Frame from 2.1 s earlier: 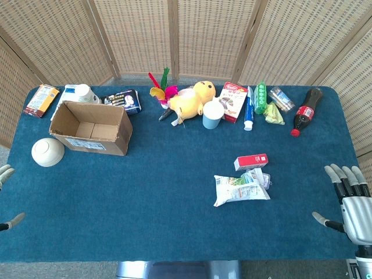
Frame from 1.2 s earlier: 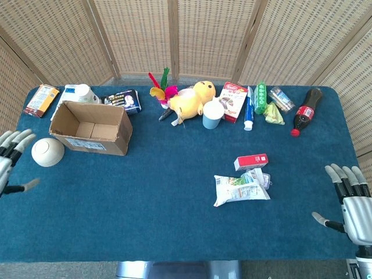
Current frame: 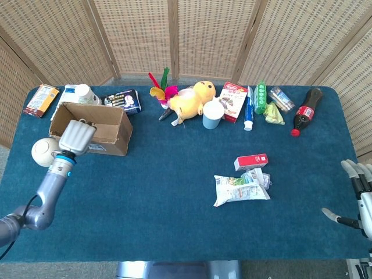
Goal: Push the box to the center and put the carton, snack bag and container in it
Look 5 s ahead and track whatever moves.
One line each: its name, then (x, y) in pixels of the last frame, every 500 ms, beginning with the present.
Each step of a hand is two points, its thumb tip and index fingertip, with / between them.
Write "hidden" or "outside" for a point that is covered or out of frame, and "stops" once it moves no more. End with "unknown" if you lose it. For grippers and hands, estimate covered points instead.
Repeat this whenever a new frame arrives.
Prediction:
open cardboard box: (91, 128) (99, 128) (133, 126) (165, 128) (182, 133) (177, 132) stops
left robot hand: (86, 149)/(95, 128) (99, 149)/(106, 131) (124, 146)/(131, 128) (161, 147)/(168, 129) (180, 151)/(187, 130) (178, 150)/(186, 120) (165, 147)/(176, 104) (109, 152)/(114, 106) (59, 170)/(56, 122) (39, 186)/(28, 138) (41, 188)/(31, 141)
right robot hand: (323, 209)/(342, 162) (324, 208)/(344, 161) (324, 208)/(345, 161) (328, 206)/(350, 159) (329, 205)/(352, 158) (327, 206)/(349, 158) (325, 207)/(345, 159) (295, 202)/(303, 156) (254, 194)/(249, 150) (229, 181)/(222, 141) (233, 165)/(229, 128)

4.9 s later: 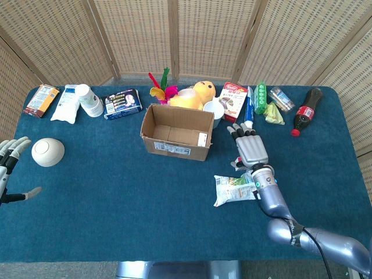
small red carton: (251, 162) (253, 162) (253, 162) (250, 162) (249, 155) (248, 138) (220, 121) (179, 127) (184, 137) stops
right robot hand: (231, 163)/(228, 127) (241, 170)/(233, 133) (251, 170)/(244, 134) (255, 167)/(251, 144) (257, 161)/(256, 143) (257, 145)/(258, 124) (231, 128)/(234, 106) (191, 135)/(192, 114) (202, 138)/(198, 92) (234, 151)/(230, 102) (264, 196)/(248, 156)

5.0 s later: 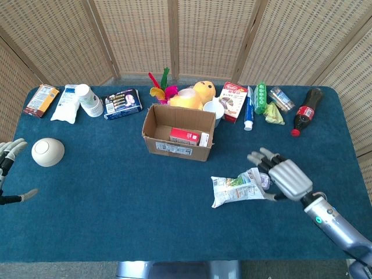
white and green snack bag: (239, 188) (236, 186) (233, 188) (245, 191) (252, 179) (216, 146) (196, 133) (193, 131) (195, 133) stops
left robot hand: (38, 190)/(27, 143) (37, 189)/(26, 143) (35, 189)/(24, 142) (35, 189)/(24, 142) (34, 189)/(23, 142) (34, 189)/(22, 142) (32, 186)/(20, 139) (33, 185)/(21, 139) (34, 186)/(23, 139) stops
right robot hand: (264, 196)/(248, 156) (255, 212)/(229, 182) (241, 204)/(220, 180) (239, 198)/(231, 182) (250, 183)/(245, 169) (209, 144)/(205, 126) (190, 128)/(186, 110) (187, 128)/(177, 95) (216, 134)/(208, 87) (267, 162)/(262, 119) (271, 184)/(265, 155)

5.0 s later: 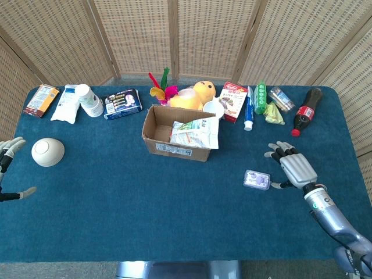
clear container with purple label: (257, 180) (257, 180) (257, 180) (257, 180) (257, 179) (256, 174) (248, 155) (209, 136) (181, 128) (159, 133) (154, 134)
left robot hand: (36, 188)/(26, 141) (35, 188)/(25, 141) (35, 188)/(25, 141) (34, 188)/(23, 141) (34, 188)/(23, 141) (34, 188)/(23, 141) (33, 188)/(22, 141) (31, 189)/(19, 141) stops
right robot hand: (271, 184)/(265, 155) (269, 187)/(264, 163) (264, 191)/(260, 168) (261, 190)/(259, 168) (262, 189)/(261, 168) (262, 184)/(261, 164) (254, 166)/(253, 144) (215, 148)/(214, 123) (187, 140)/(188, 117) (184, 139)/(187, 100) (208, 137)/(213, 89)

